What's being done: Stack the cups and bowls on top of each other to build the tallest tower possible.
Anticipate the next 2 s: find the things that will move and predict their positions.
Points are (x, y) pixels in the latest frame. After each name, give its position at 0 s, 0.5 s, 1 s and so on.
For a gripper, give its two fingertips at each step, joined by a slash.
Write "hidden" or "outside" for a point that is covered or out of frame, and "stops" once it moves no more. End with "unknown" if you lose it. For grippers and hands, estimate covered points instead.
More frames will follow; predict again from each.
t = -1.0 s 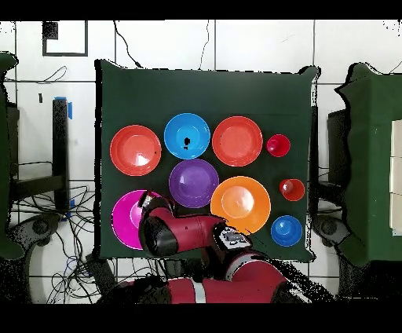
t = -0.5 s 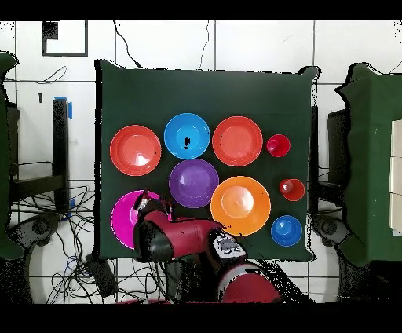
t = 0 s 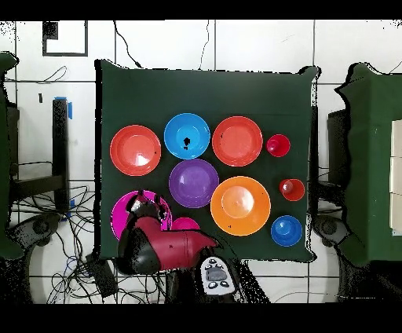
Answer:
gripper: (145, 190)/(157, 195) (143, 193)/(154, 200) (141, 193)/(149, 201) (137, 205)/(144, 213) (137, 213)/(143, 221)

